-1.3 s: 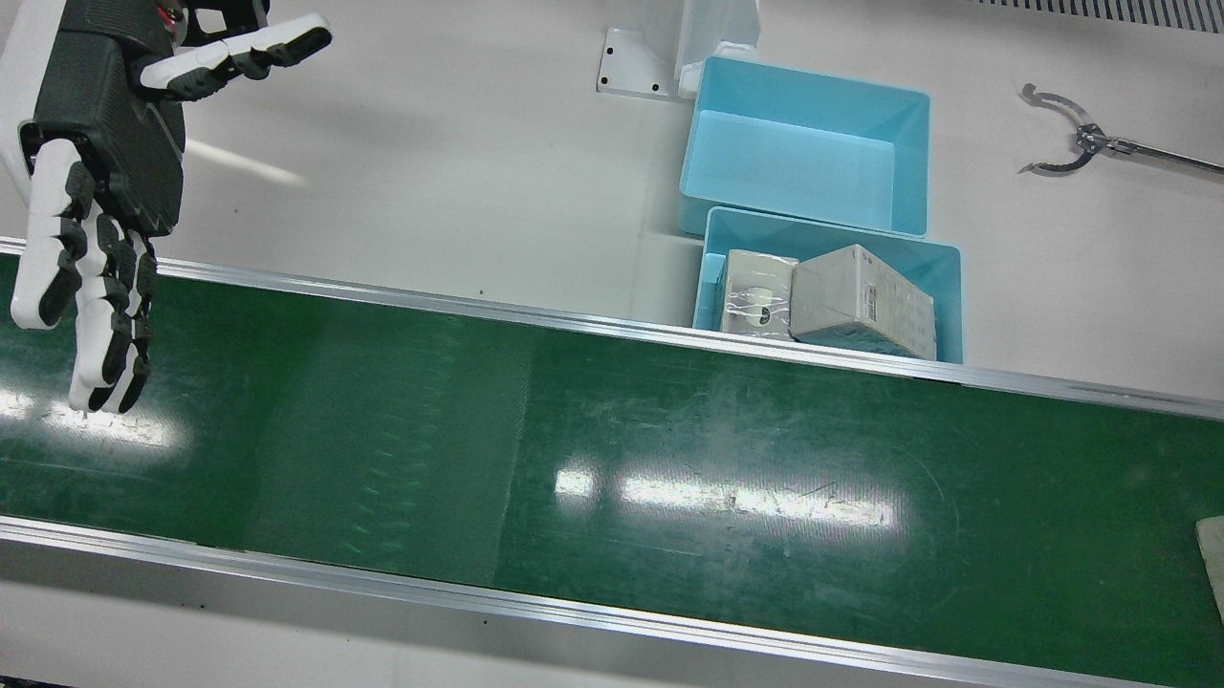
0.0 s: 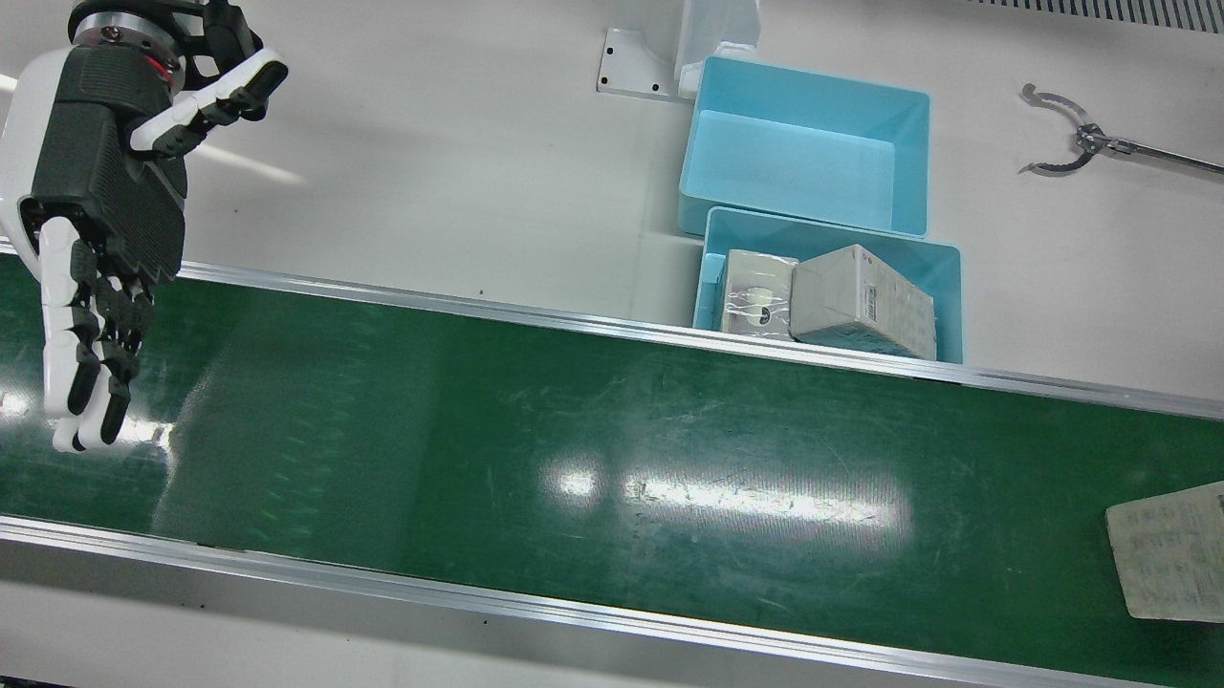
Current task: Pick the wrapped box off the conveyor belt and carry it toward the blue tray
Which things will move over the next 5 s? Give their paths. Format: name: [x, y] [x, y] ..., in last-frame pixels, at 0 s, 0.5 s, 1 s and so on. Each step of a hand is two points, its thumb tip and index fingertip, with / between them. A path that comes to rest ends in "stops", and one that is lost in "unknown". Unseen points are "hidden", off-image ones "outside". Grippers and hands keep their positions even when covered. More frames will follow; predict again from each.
plastic-wrapped white box: [1222, 548] [1190, 542] [1159, 536] [1127, 529] [1090, 523] [1053, 517] [1014, 511] [973, 506] [931, 500] [889, 494] [848, 488]
five-fingered robot hand: [283, 67]/[67, 411] [300, 107]/[76, 418] [316, 147]/[85, 425] [332, 186]/[94, 432] [350, 200]/[130, 448] [368, 213]/[168, 464] [376, 222]/[191, 478] [340, 210]/[141, 479] [303, 198]/[92, 481] [273, 186]/[52, 481] [280, 178]/[70, 476]

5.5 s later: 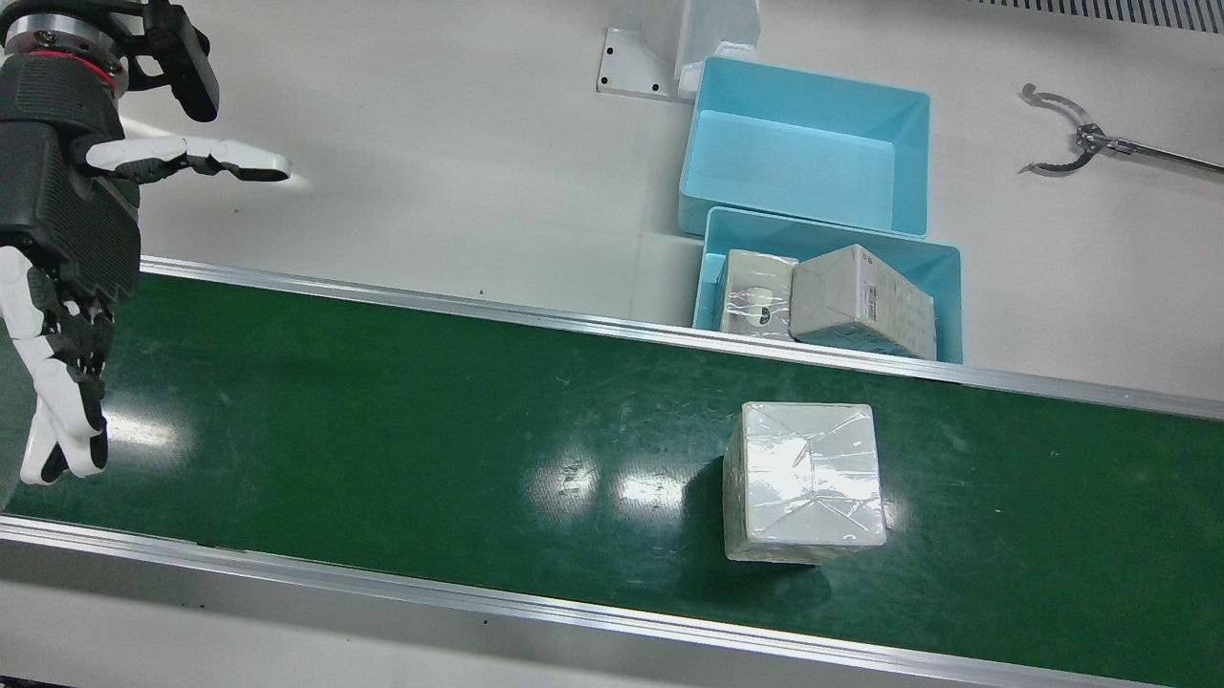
plastic-wrapped white box: [803, 482] [758, 476] [714, 471] [671, 465] [626, 459] [581, 453] [540, 447] [503, 436] [490, 400] [476, 365] [482, 321]
five-fingered robot hand: [287, 170]/[90, 470] [313, 136]/[135, 432] [322, 127]/[154, 421] [319, 134]/[156, 429] [338, 208]/[183, 491] [378, 294]/[237, 560] [427, 320]/[309, 577] [469, 337]/[374, 581] [469, 302]/[402, 522] [470, 268]/[431, 462] [485, 228]/[473, 398]

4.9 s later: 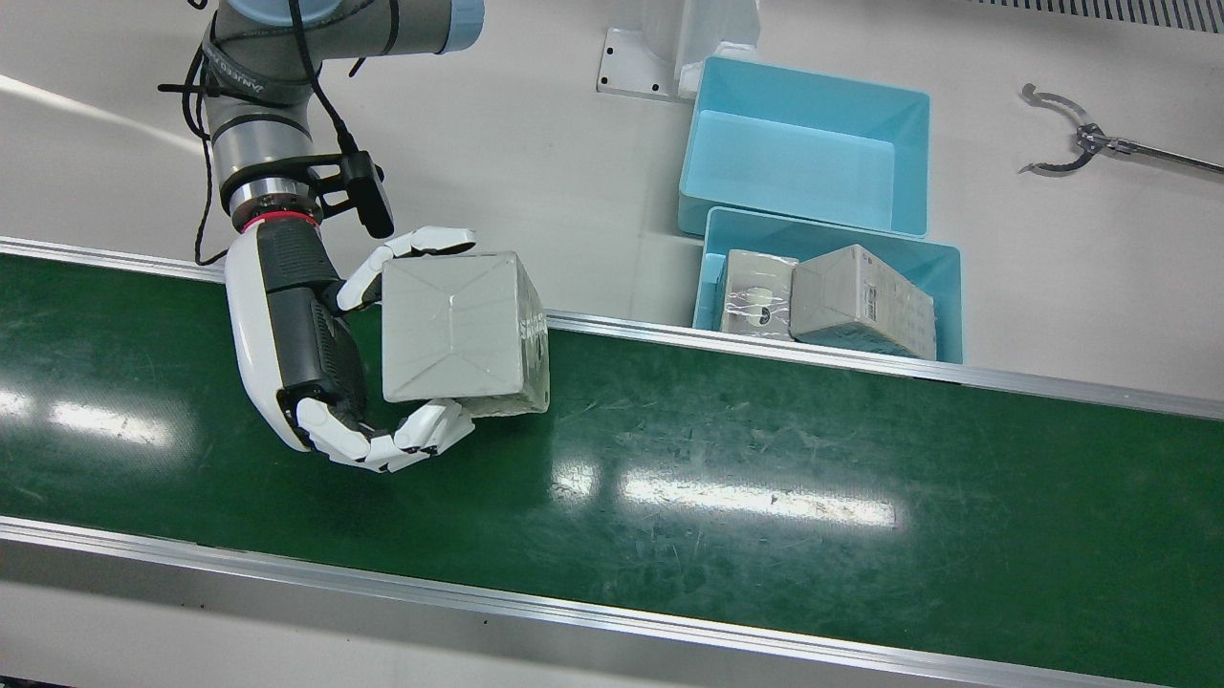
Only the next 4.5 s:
plastic-wrapped white box: [465, 334] [589, 236] [713, 138] [837, 40] [827, 109] [813, 181] [774, 150] stops
five-fingered robot hand: [471, 239]/[455, 411] [574, 160]/[584, 316] [677, 81]/[714, 221] [780, 1]/[843, 126] [819, 1]/[856, 145] [856, 2]/[866, 166] [794, 0]/[805, 164] [677, 18]/[647, 222] [558, 36]/[485, 282] [480, 48]/[379, 321]

